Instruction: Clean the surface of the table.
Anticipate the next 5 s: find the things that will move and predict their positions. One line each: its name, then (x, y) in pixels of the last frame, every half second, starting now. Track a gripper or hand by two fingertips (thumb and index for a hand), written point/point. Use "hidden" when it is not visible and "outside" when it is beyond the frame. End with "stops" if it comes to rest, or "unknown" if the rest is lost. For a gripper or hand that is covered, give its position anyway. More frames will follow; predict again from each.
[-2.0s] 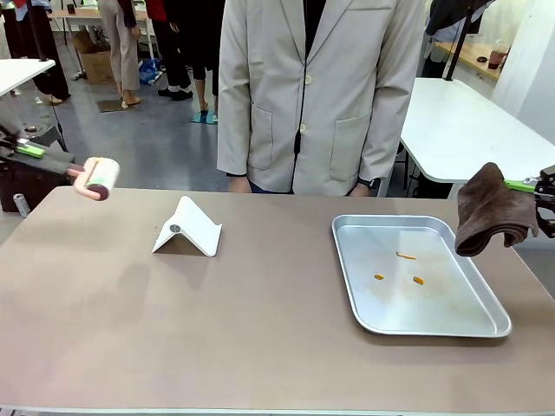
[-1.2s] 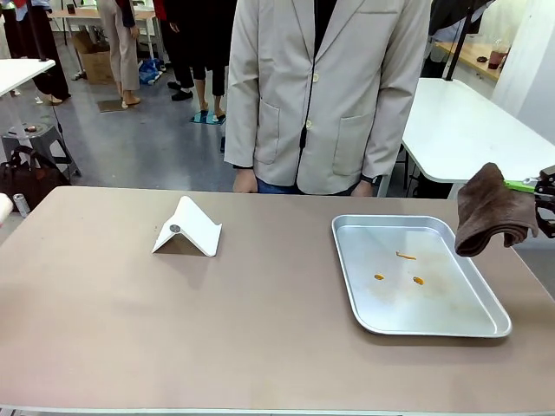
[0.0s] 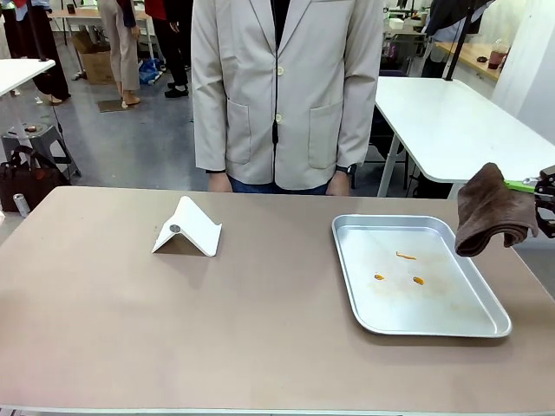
brown cloth: (492, 210) (492, 210) (472, 219) (462, 234) (473, 240) (456, 250) (439, 259) (421, 265) (395, 266) (376, 270) (381, 268)
hand on the right: (327, 196)/(332, 207) (328, 197)/(333, 208) (330, 198)/(336, 210) (331, 198)/(336, 210) (332, 198)/(337, 210) (334, 197)/(340, 208) (336, 195)/(342, 207) stops
robot's right gripper: (502, 190)/(503, 186) (502, 190)/(503, 186) (479, 199)/(480, 195) (464, 215)/(462, 212) (472, 223)/(469, 222) (447, 236)/(444, 235) (423, 254)/(420, 254) (409, 260)/(407, 259) (382, 260)/(379, 259) (362, 264)/(359, 263) (366, 263)/(364, 262)

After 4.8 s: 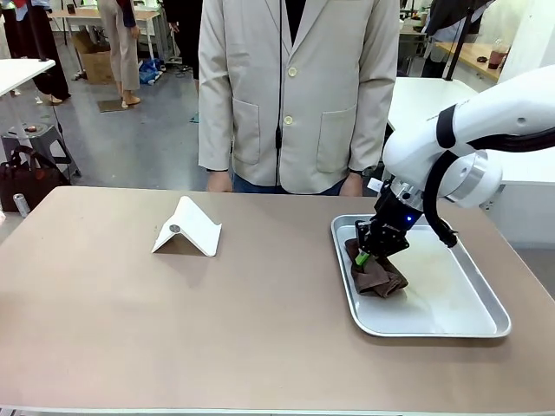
brown cloth: (374, 270) (392, 263) (423, 263) (426, 255) (418, 246) (425, 218) (469, 202) (498, 205) (512, 211) stops
robot's right gripper: (361, 264)/(358, 263) (384, 258)/(382, 257) (416, 257)/(413, 255) (424, 249)/(421, 247) (416, 234)/(414, 231) (420, 191)/(421, 187) (476, 181)/(477, 177) (523, 191)/(525, 187) stops

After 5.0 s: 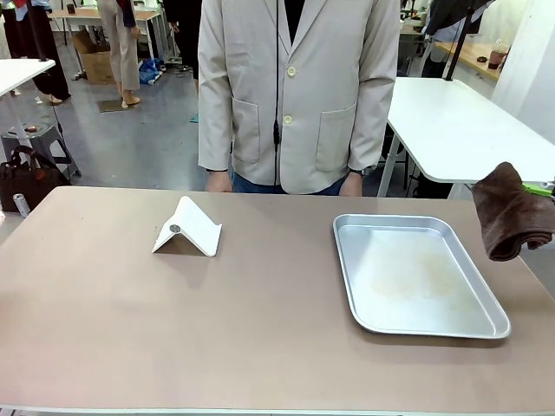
pink lint roller with black handle: hidden hidden hidden (98, 180) (154, 174) (172, 180) (175, 179) (189, 197) (188, 196) (192, 204) (196, 212)
brown cloth: (512, 211) (453, 198) (395, 185) (335, 183) (294, 218) (288, 238) (290, 243) (284, 247) (285, 251) (288, 252) (290, 253)
robot's left gripper: outside outside outside (76, 155)/(74, 164) (136, 149)/(130, 159) (157, 160)/(151, 168) (157, 160)/(151, 167) (173, 174)/(166, 181) (176, 174)/(168, 179) (183, 181)/(175, 185) (186, 188)/(178, 192)
robot's right gripper: (521, 194)/(523, 190) (507, 193)/(509, 189) (422, 172)/(423, 168) (329, 163)/(329, 159) (286, 203)/(285, 200) (286, 224)/(285, 221) (287, 225)/(286, 222) (283, 229)/(282, 226) (283, 234)/(282, 231) (288, 236)/(287, 233) (289, 236)/(288, 233)

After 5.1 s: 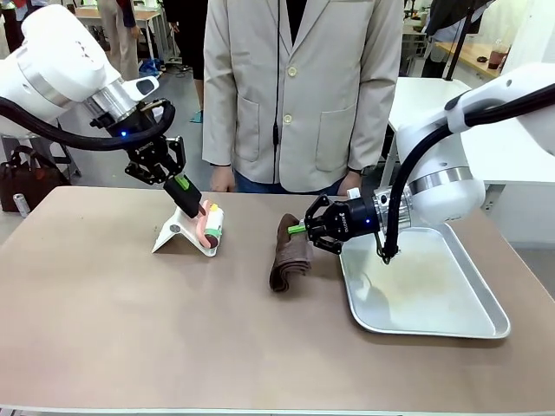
pink lint roller with black handle: (197, 214) (198, 217) (199, 218) (197, 218) (195, 219) (196, 220) (204, 224) (226, 229) (233, 231) (235, 232) (238, 234)
brown cloth: (290, 253) (291, 253) (290, 253) (290, 253) (290, 253) (291, 255) (294, 263) (297, 265) (307, 263) (312, 262) (315, 260)
robot's left gripper: (187, 189)/(179, 193) (188, 193)/(181, 197) (189, 195)/(181, 198) (185, 196)/(177, 200) (181, 199)/(174, 204) (183, 196)/(168, 207) (183, 203)/(161, 218) (179, 191)/(151, 211) (168, 175)/(141, 197) (136, 173)/(112, 197) (95, 180)/(80, 208)
robot's right gripper: (289, 236)/(288, 233) (290, 236)/(289, 233) (289, 236)/(288, 233) (289, 236)/(288, 233) (289, 236)/(288, 233) (296, 249)/(288, 220) (303, 255)/(291, 218) (304, 257)/(290, 221) (313, 250)/(290, 220) (340, 226)/(310, 202) (343, 229)/(321, 194)

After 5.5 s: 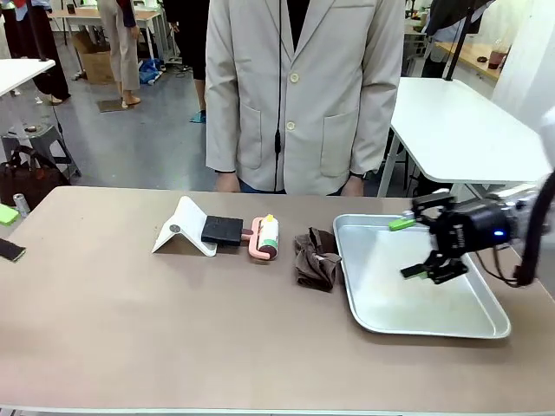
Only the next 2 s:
robot's left gripper: (17, 222)/(25, 254) outside/(21, 248) stops
robot's right gripper: (397, 274)/(384, 230) (447, 262)/(447, 212) (441, 264)/(440, 216) stops

